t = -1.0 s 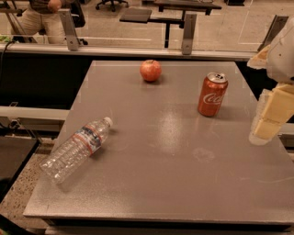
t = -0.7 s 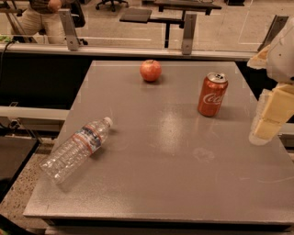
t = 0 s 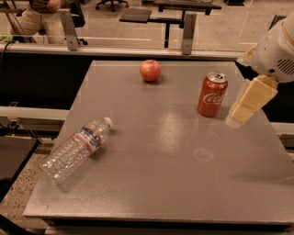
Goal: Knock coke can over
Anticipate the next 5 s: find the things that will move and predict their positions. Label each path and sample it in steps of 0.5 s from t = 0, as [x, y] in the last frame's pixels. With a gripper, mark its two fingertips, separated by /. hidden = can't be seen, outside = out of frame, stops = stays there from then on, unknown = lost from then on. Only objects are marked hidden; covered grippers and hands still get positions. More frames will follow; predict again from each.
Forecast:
red coke can: [212, 95] [212, 95] [212, 95] [212, 95] [212, 95] [210, 90] [206, 84] [202, 92] [199, 100] [190, 110] [163, 122]
robot gripper: [232, 123]/[239, 62] [217, 111]/[227, 68] [209, 104]/[219, 73] [206, 102]/[214, 77] [205, 98]/[209, 84] [204, 93]/[207, 83] [199, 87]/[202, 77] [197, 97]/[199, 85] [195, 108]/[195, 94] [196, 120]/[194, 96] [198, 137]/[193, 86]

